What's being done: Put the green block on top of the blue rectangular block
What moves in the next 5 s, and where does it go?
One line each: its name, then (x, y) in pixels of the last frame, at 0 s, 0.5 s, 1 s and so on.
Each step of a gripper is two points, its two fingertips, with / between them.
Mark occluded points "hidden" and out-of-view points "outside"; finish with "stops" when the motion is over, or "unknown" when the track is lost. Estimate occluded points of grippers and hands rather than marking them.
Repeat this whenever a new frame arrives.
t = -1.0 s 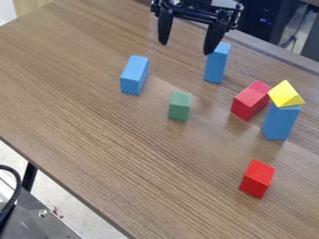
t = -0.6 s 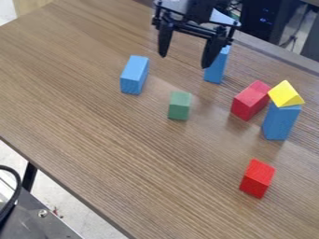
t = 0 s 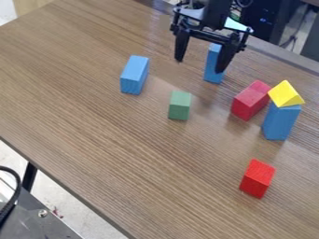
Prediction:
green cube: (179, 105) (179, 105) (177, 106) (175, 108) (173, 108) (176, 99) (192, 65) (208, 42) (215, 38) (219, 38) (221, 36)
black robot gripper: (179, 61)/(218, 73) (161, 73)/(199, 82) (154, 90)/(192, 99) (156, 100)/(191, 109) (158, 106)/(189, 113) (163, 96)/(189, 103) (179, 62)/(206, 69) (195, 39)/(222, 46) (202, 34)/(229, 41) (207, 35)/(233, 41) (209, 33)/(234, 39)

